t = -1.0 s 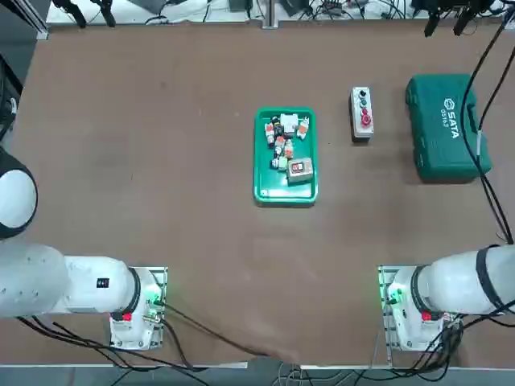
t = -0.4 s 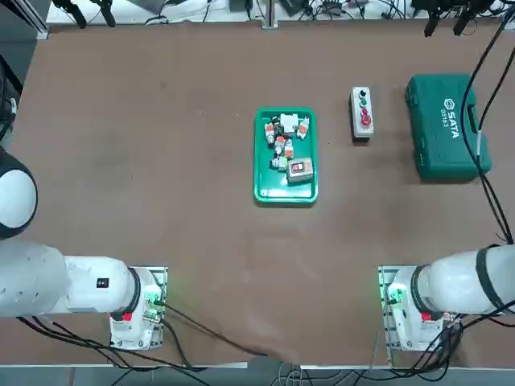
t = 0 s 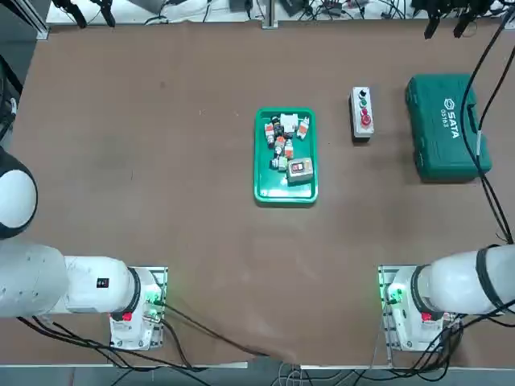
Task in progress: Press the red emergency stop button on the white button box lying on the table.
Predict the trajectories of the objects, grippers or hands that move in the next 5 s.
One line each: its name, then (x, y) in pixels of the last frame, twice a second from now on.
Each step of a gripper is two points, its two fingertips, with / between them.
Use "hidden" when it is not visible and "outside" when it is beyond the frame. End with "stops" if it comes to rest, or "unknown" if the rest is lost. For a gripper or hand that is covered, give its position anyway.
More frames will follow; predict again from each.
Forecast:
right gripper: (427, 38)/(456, 36) (425, 49)/(452, 48) (429, 54)/(447, 54) (435, 58)/(442, 58) (428, 67)/(435, 67) (404, 86)/(409, 86) (385, 100)/(390, 100) (371, 110)/(376, 110) (365, 117)/(370, 117) stops

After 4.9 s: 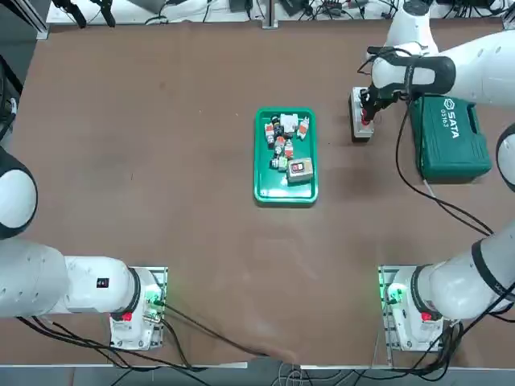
right gripper: (365, 120)/(370, 120) (365, 121)/(370, 121) (365, 120)/(370, 120) (365, 120)/(370, 120) (364, 120)/(369, 120) (364, 121)/(369, 121) (366, 121)/(371, 121) (378, 91)/(387, 91) (396, 55)/(415, 56) (423, 34)/(449, 35) (439, 27)/(468, 28)

